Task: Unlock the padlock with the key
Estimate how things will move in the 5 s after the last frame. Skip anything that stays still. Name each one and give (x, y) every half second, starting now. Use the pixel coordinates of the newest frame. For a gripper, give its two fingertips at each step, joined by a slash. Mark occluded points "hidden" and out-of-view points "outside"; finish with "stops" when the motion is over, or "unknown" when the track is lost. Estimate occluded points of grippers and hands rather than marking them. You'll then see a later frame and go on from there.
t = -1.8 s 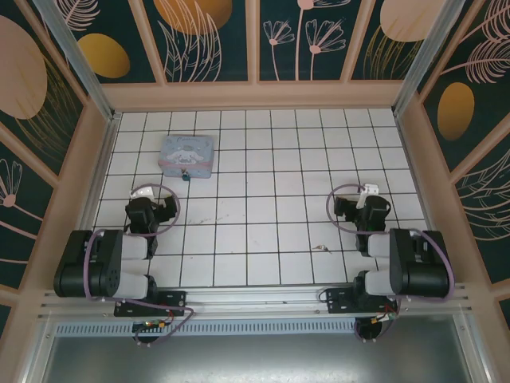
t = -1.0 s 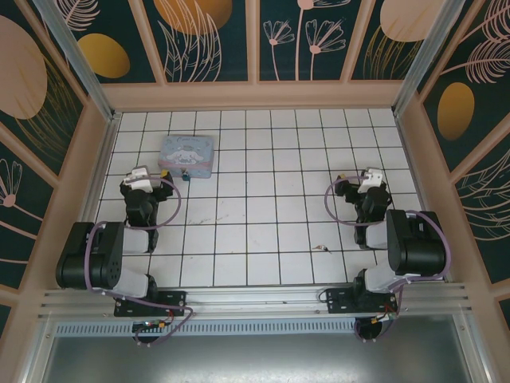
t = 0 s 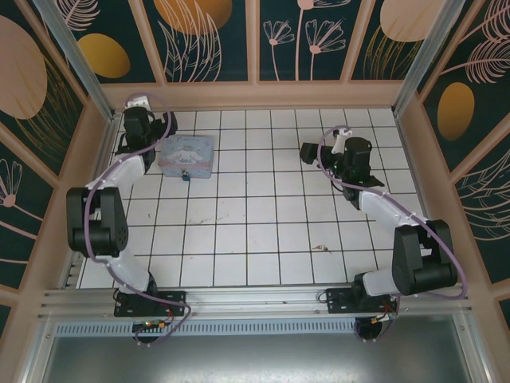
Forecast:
light blue cartoon tin box: (186, 156) (187, 156) (194, 159) (229, 177) (239, 181) (242, 183) (242, 184) (247, 186) stops
small teal padlock: (186, 177) (186, 177) (190, 179) (225, 197) (232, 201) (235, 203) (236, 204) (241, 207) (245, 208) stops
robot's left gripper: (140, 123)/(167, 116) (149, 134)/(173, 127) (171, 146)/(192, 139) (207, 162)/(227, 157) (218, 179)/(237, 174) (209, 157)/(232, 150) (208, 163)/(230, 157) (221, 173)/(241, 168) (220, 184)/(238, 176) (221, 183)/(238, 175) (208, 181)/(227, 170)
robot's right gripper: (305, 145)/(327, 148) (306, 142)/(327, 150) (305, 159)/(323, 171) (298, 165)/(314, 177) (278, 180)/(296, 190) (269, 181)/(288, 192) (269, 172)/(286, 184) (269, 171)/(285, 184) (263, 167)/(277, 181) (261, 162)/(275, 176) (291, 178)/(308, 191)

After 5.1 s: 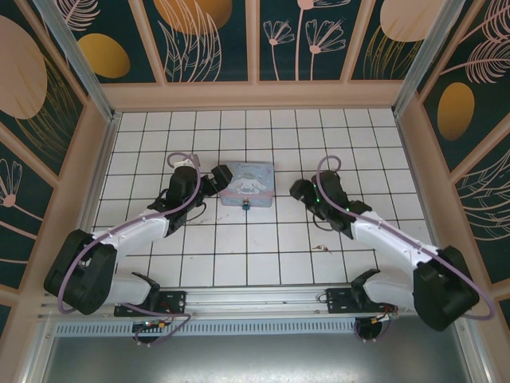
small silver key: (321, 248) hidden hidden hidden hidden hidden (308, 236) hidden hidden (253, 174) (252, 173)
robot's left gripper: (208, 181)/(227, 170) (209, 182)/(229, 173) (213, 182)/(233, 174) (215, 183)/(234, 176) (216, 184)/(234, 176) (216, 184)/(234, 176) (216, 185)/(235, 178) (227, 185)/(239, 176) (231, 176)/(238, 168) (241, 171)/(244, 164) (244, 171)/(247, 166)
robot's right gripper: (296, 188)/(313, 201) (305, 224)/(319, 237) (313, 232)/(324, 245) (313, 236)/(324, 249) (316, 238)/(325, 249) (317, 241)/(317, 241) (299, 222)/(299, 222) (292, 205)/(293, 206) (270, 176)/(270, 176) (258, 173)/(258, 173) (255, 172)/(255, 172)

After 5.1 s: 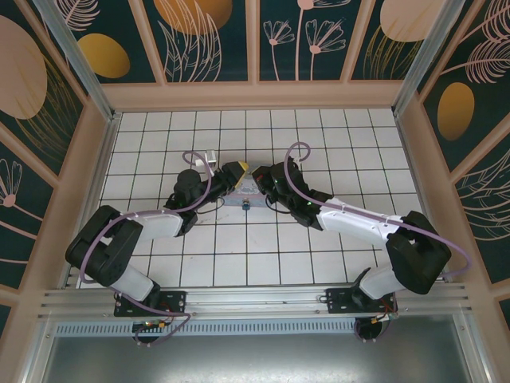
small silver key: (252, 173) (250, 172) (255, 169) (266, 167) (271, 170) (271, 170) (270, 170) (268, 172) (268, 173) (259, 173) (256, 172)
robot's left gripper: (245, 171)/(247, 166) (247, 170)/(248, 168) (249, 168)/(250, 167) (264, 162)/(264, 162) (269, 167)/(269, 167) (270, 167)/(270, 167) (269, 167)/(269, 167) (261, 169)/(268, 164) (253, 174)/(258, 162) (249, 175)/(253, 162) (250, 174)/(252, 164)
robot's right gripper: (255, 172)/(255, 172) (255, 172)/(255, 172) (260, 169)/(266, 178) (292, 164)/(298, 169) (278, 173)/(282, 173) (271, 172)/(275, 172) (272, 170)/(272, 170) (271, 172)/(271, 172) (269, 174)/(269, 174) (261, 174)/(261, 174) (256, 176)/(256, 176)

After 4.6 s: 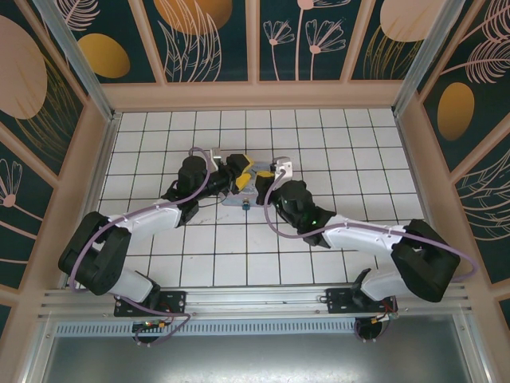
robot's left gripper: (249, 175)/(252, 162) (250, 175)/(252, 165) (252, 173)/(253, 168) (253, 170)/(253, 169) (253, 168)/(254, 167) (253, 159)/(253, 159) (254, 157)/(254, 156) (254, 157)/(254, 157) (255, 158)/(255, 158) (253, 158)/(254, 158) (240, 158)/(248, 147)
robot's right gripper: (259, 174)/(259, 174) (256, 175)/(256, 175) (255, 175)/(255, 175) (254, 176)/(254, 176) (264, 167)/(275, 166) (263, 169)/(272, 176) (262, 165)/(266, 168) (256, 170)/(259, 172) (257, 166)/(260, 168) (255, 166)/(255, 166) (264, 167)/(264, 167)

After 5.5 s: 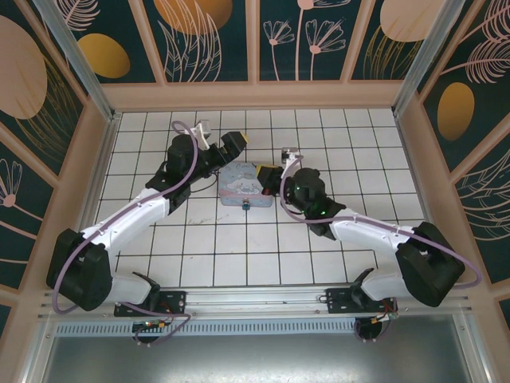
small silver key: (255, 166) hidden hidden hidden hidden hidden (242, 169) (242, 166) (242, 163) stops
robot's left gripper: (230, 150)/(245, 138) (237, 168)/(246, 150) (240, 169)/(245, 155) (241, 169)/(245, 159) (244, 165)/(244, 165) (247, 161)/(247, 161) (243, 156)/(243, 156) (244, 153)/(244, 152) stops
robot's right gripper: (259, 167)/(259, 167) (254, 174)/(254, 174) (249, 172)/(249, 172) (245, 174)/(245, 174) (244, 174)/(244, 174) (264, 169)/(275, 167) (265, 166)/(276, 170) (257, 164)/(261, 170) (249, 164)/(251, 168) (244, 164)/(245, 167) (241, 165)/(242, 167)

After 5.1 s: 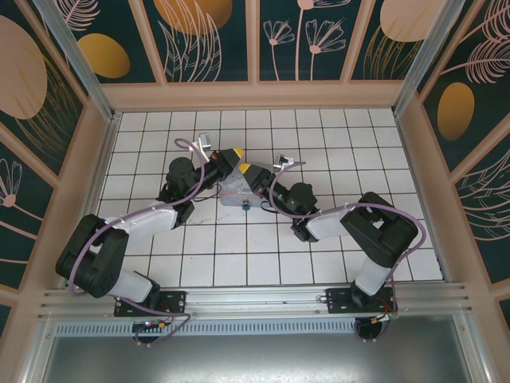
small silver key: (241, 161) (241, 162) (241, 162) (241, 162) (241, 162) (241, 162) (241, 162) (241, 178) (241, 195) (241, 211) (245, 216)
robot's left gripper: (242, 151)/(242, 151) (241, 153)/(241, 152) (241, 153)/(241, 153) (241, 154)/(241, 153) (241, 154)/(241, 153) (241, 154)/(241, 153) (240, 154)/(241, 154) (229, 158)/(239, 148) (212, 184)/(228, 176) (223, 212)/(240, 209) (228, 214)/(245, 215)
robot's right gripper: (241, 165)/(242, 167) (242, 165)/(242, 167) (242, 166)/(242, 166) (244, 165)/(245, 167) (242, 163)/(242, 165) (241, 166)/(241, 168) (241, 168)/(241, 168) (249, 174)/(249, 174) (262, 179)/(262, 179) (260, 181)/(260, 182) (259, 186)/(259, 186)

